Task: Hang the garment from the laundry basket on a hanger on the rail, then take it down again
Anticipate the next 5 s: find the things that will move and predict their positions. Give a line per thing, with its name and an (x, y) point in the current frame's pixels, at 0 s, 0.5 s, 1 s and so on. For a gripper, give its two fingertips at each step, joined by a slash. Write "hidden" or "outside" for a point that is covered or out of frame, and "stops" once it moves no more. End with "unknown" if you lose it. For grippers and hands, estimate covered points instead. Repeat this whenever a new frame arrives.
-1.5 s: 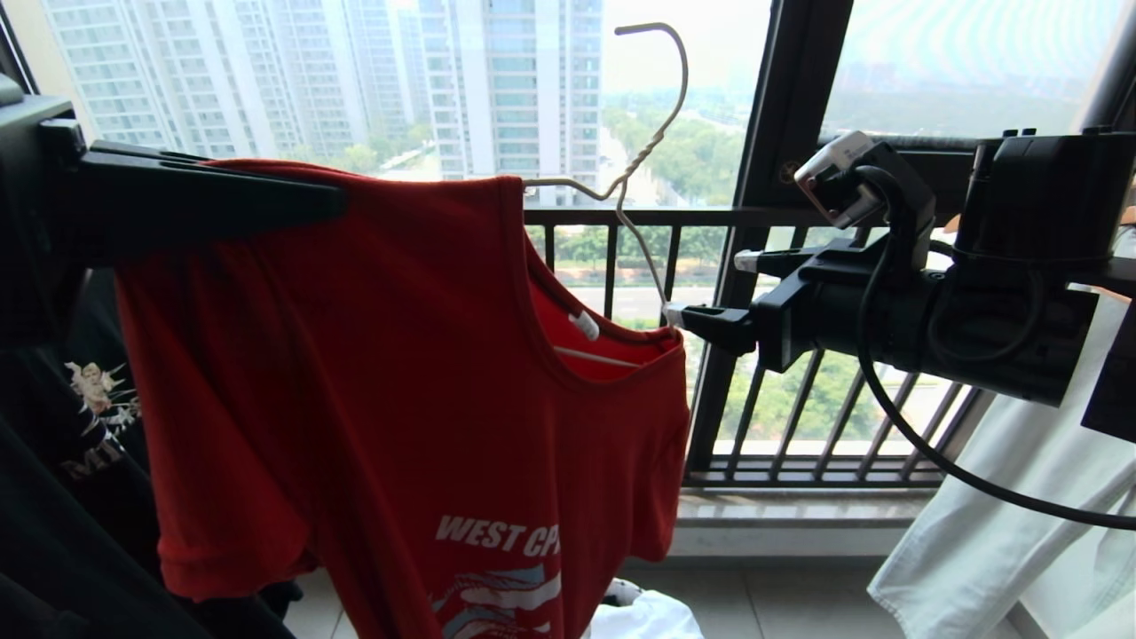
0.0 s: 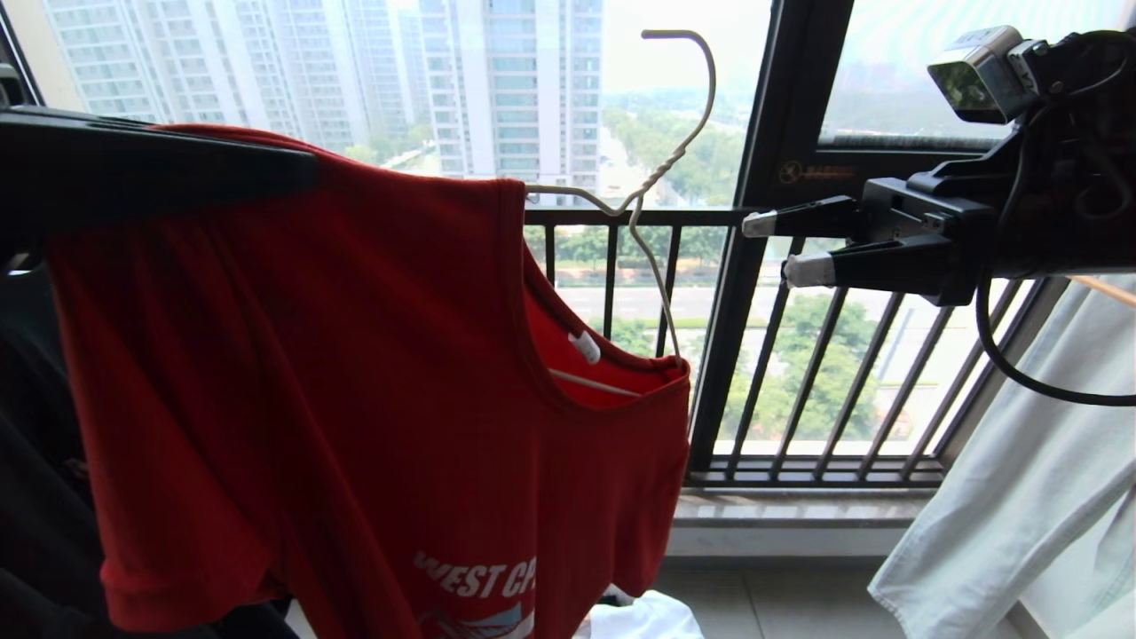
red printed T-shirt: (364, 426) (337, 419) (311, 413) (286, 410) (266, 415) (242, 417) (229, 414) (226, 407) (225, 406) (234, 410) (248, 417)
white wire hanger: (568, 257) (561, 267) (555, 277) (540, 294) (509, 325) (479, 352) (464, 362) (461, 358) (464, 360) (473, 375) (484, 366)
robot's left gripper: (298, 153)/(302, 156) (274, 130)/(275, 133) (238, 109)/(237, 111) (213, 91)/(211, 92) (196, 77)/(193, 77) (168, 38)/(164, 36) (165, 27)/(161, 24) outside outside outside (140, 32)/(136, 29)
robot's right gripper: (796, 263)/(754, 223) (786, 273)/(732, 229) (729, 290)/(676, 240) (663, 325)/(619, 270) (624, 375)/(583, 314) (555, 462)/(522, 376) (540, 473)/(512, 382) (522, 480)/(501, 384) (514, 446)/(505, 393) (513, 416)/(512, 412) (528, 394)/(528, 389)

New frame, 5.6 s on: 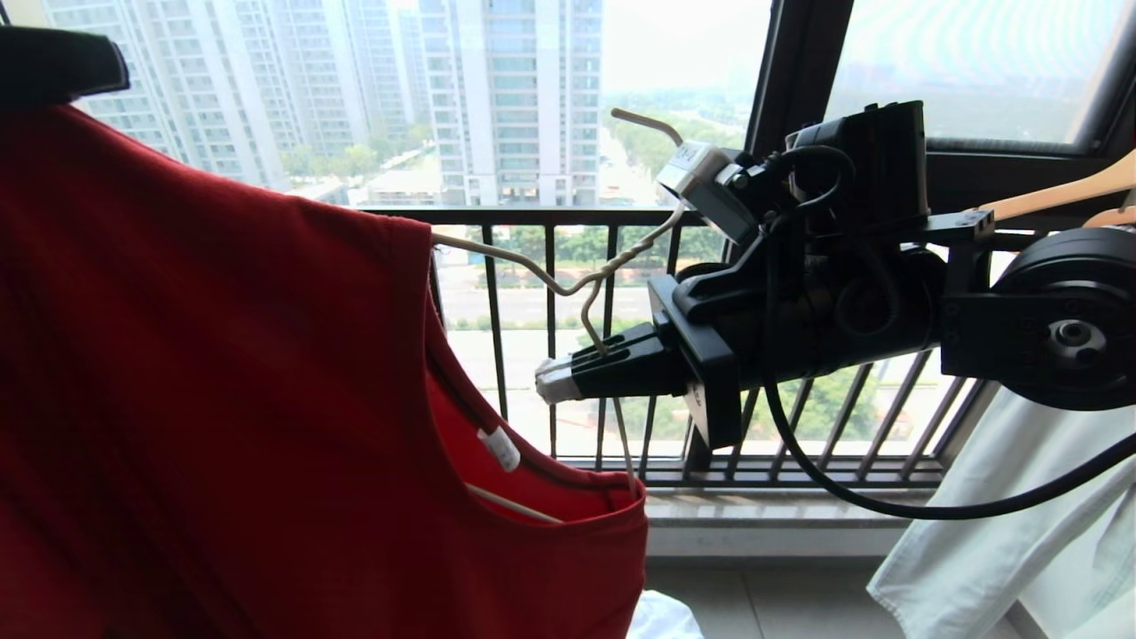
red printed T-shirt: (266, 426) (391, 472) (516, 518) (651, 523) (698, 509) (766, 485) (842, 456) (876, 433) (907, 409) (940, 390) (953, 390)
white wire hanger: (497, 355) (529, 359) (560, 363) (598, 371) (642, 344) (744, 299) (868, 247) (946, 214) (1019, 180) (1082, 148) (1087, 146)
robot's left gripper: (120, 57)/(113, 54) (127, 67)/(76, 59) outside outside outside outside outside (42, 169)/(44, 168) (48, 159)/(50, 158) stops
robot's right gripper: (540, 383)/(540, 379) (543, 377)/(543, 372) (578, 363)/(578, 359) (609, 356)/(609, 352) (655, 324)/(655, 321) (728, 261)/(730, 260) (863, 200)/(866, 199) (959, 161)/(964, 160) (1029, 102)/(1035, 102) (1118, 72)/(1124, 72) (1111, 91)/(1118, 91)

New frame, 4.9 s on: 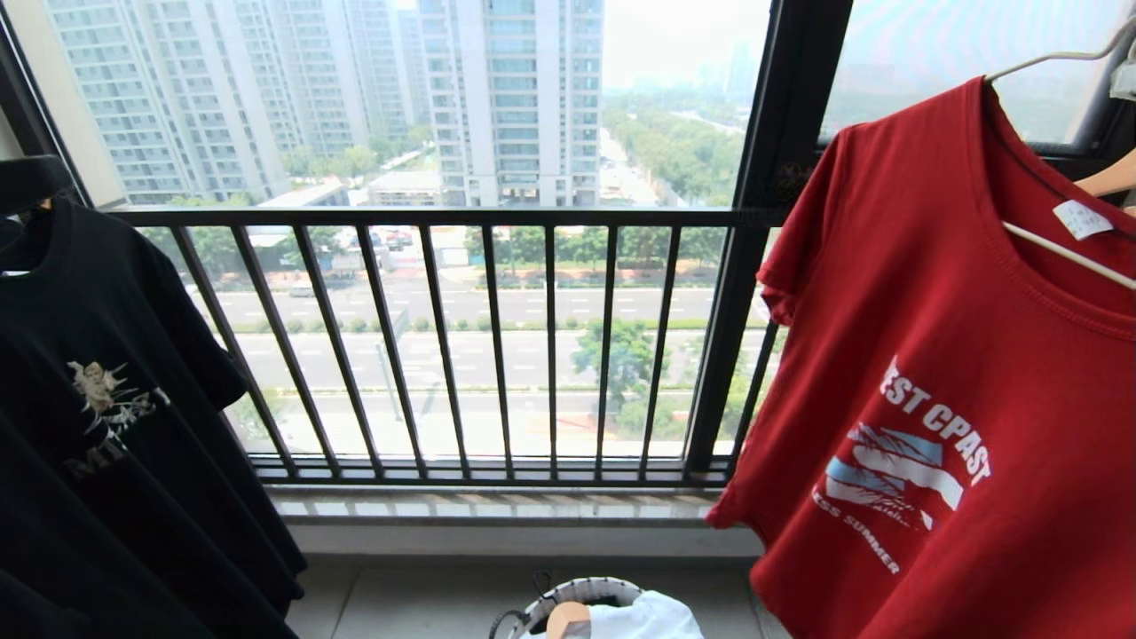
red printed T-shirt: (959, 390) (939, 390) (941, 390) (935, 399) (931, 405) (929, 406) (927, 408) (911, 397) (902, 393) (914, 401) (905, 405)
white wire hanger: (1101, 142) (1050, 155) (1047, 151) (1016, 173) (998, 187) (998, 188) (998, 189) (978, 184) (974, 184) (995, 186) (1008, 186)
robot's left gripper: (51, 164)/(53, 163) (43, 161)/(44, 160) (37, 158)/(38, 157) (31, 156)/(33, 155) (31, 156)/(33, 156) (50, 167)/(51, 167) (66, 179)/(68, 178) (76, 185)/(78, 184) (162, 237)/(165, 237) (222, 232)/(224, 232) (249, 263)/(251, 263)
robot's right gripper: (1130, 81)/outside (1058, 95)/(1065, 95) (1056, 92)/(1063, 91) (1013, 124)/(1020, 123) (990, 135)/(1039, 127) (1024, 189)/outside outside stops

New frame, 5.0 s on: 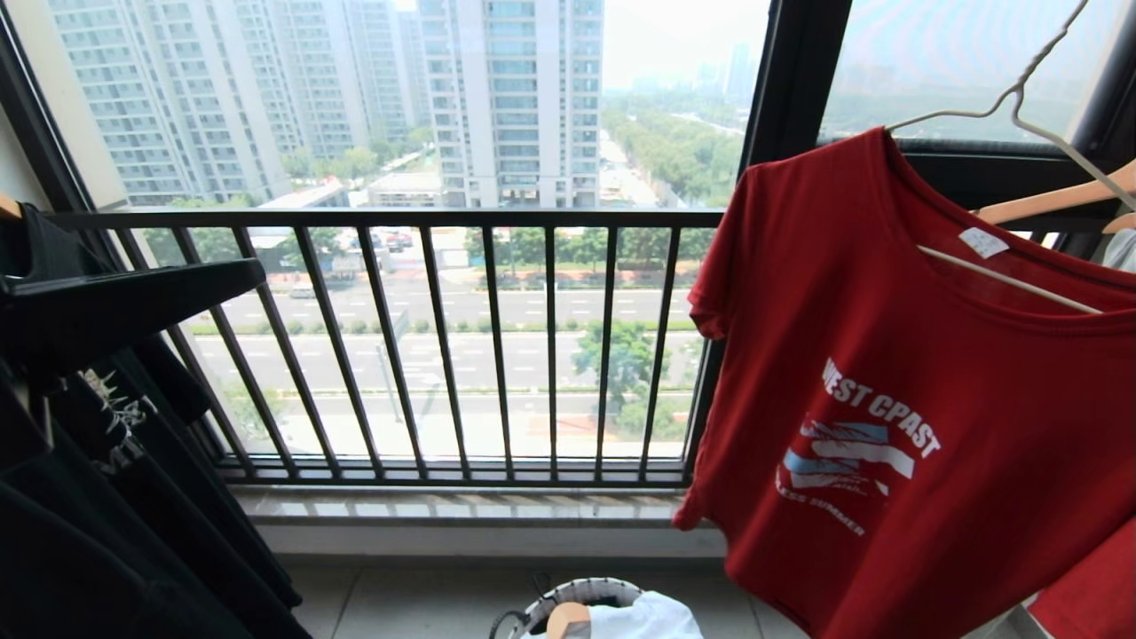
red printed T-shirt: (905, 405) (896, 405) (896, 417) (877, 398) (860, 382) (855, 381) (850, 376) (836, 374) (818, 378) (808, 381) (804, 377)
white wire hanger: (1008, 186) (1006, 186) (1008, 186) (984, 182) (962, 177) (949, 173) (944, 164) (933, 158) (918, 156) (906, 156) (900, 152)
robot's left gripper: (249, 263)/(251, 263) (252, 272)/(254, 272) (256, 277)/(259, 277) (263, 279)/(266, 279) (349, 310)/(351, 311) (633, 187)/(637, 186) (790, 184)/(796, 184) (805, 205)/(810, 205) (804, 163)/(809, 162) (743, 138)/(812, 127) (680, 129)/(793, 130)
robot's right gripper: outside outside (1078, 148)/outside (987, 173)/(1047, 121) (965, 157)/(969, 154) (959, 153)/(963, 150) (957, 136)/(961, 132) (941, 129)/(945, 125) (924, 131)/(927, 127) (907, 130)/(911, 126) (903, 125)/(907, 121)

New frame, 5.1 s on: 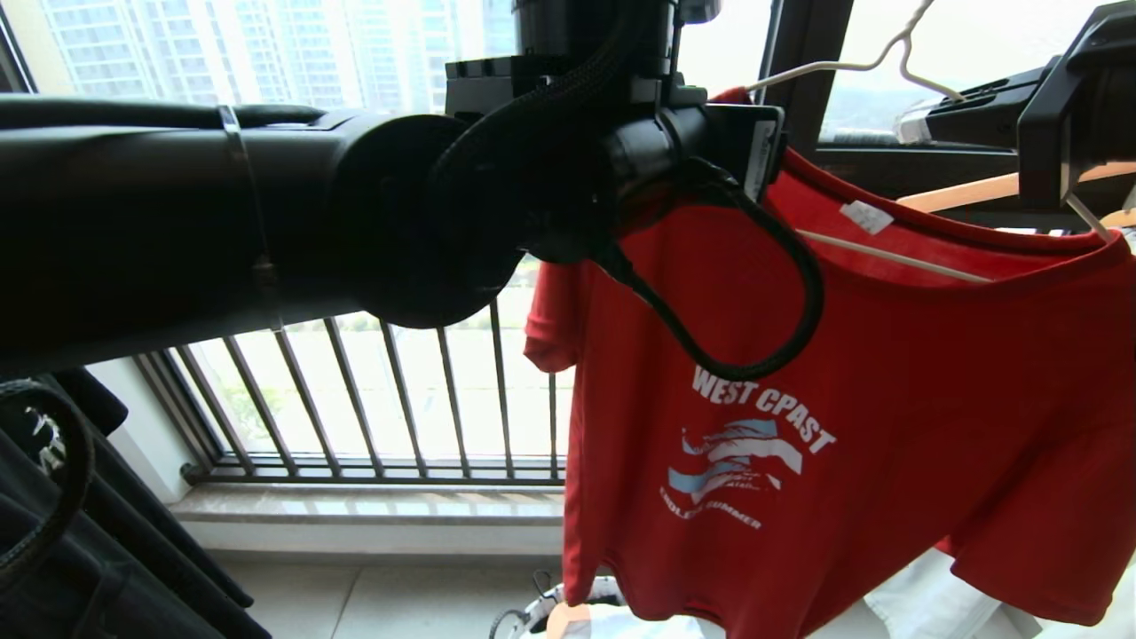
red printed T-shirt: (802, 376) (802, 376) (802, 376) (805, 379) (807, 381) (807, 381) (799, 376) (771, 353) (756, 323) (746, 336) (777, 364)
robot's left gripper: (666, 125)/(782, 132) (644, 128)/(769, 141) (626, 127)/(761, 142) (608, 126)/(742, 144) (605, 126)/(739, 145) (628, 123)/(717, 135) (666, 123)/(671, 124) (631, 67)/(636, 67) (563, 52)/(568, 52) (634, 22)/(640, 22) (665, 55)/(678, 55)

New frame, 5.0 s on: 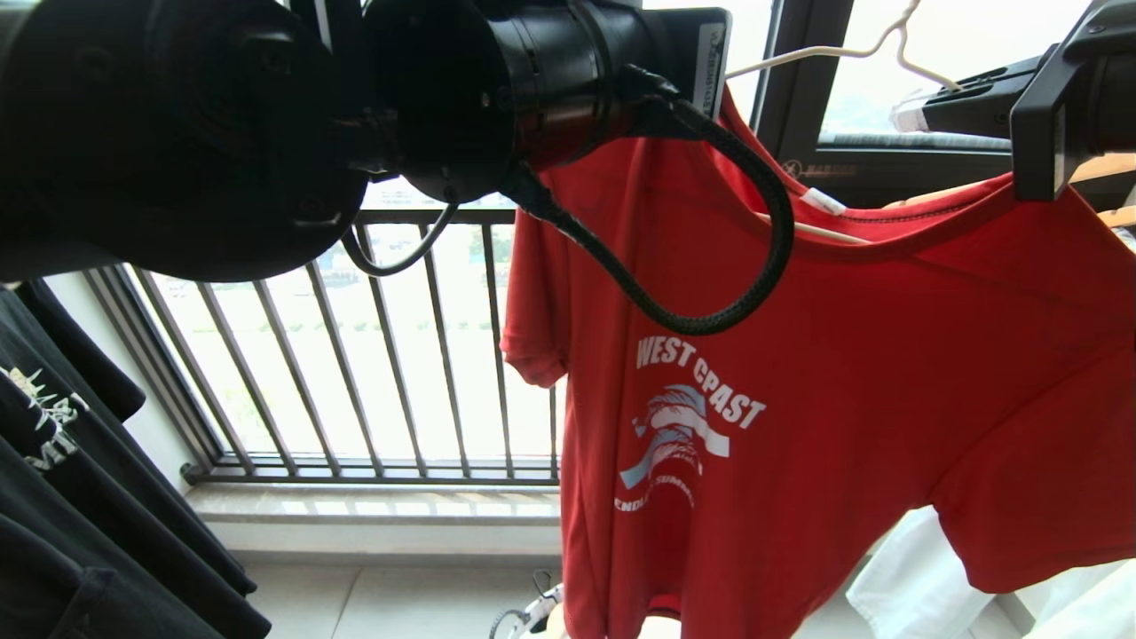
red printed T-shirt: (777, 364) (789, 364) (794, 371) (815, 398) (886, 405) (947, 414) (902, 440) (843, 415) (812, 405) (824, 418) (870, 444)
white wire hanger: (893, 142) (888, 145) (887, 154) (915, 173) (972, 188) (1020, 196) (1005, 203) (972, 189) (936, 191) (934, 197) (953, 199)
robot's left gripper: (665, 55)/(678, 55) (623, 77)/(728, 80) (524, 155)/(530, 155) (304, 145)/(309, 145) (291, 186)/(296, 187) (305, 314)/(309, 315) (136, 328)/(140, 329) outside outside outside outside
robot's right gripper: (901, 114)/(905, 110) (897, 115)/(901, 111) (902, 124)/(906, 120) (896, 137)/(920, 112) (937, 169)/(1003, 97) outside outside outside outside outside outside

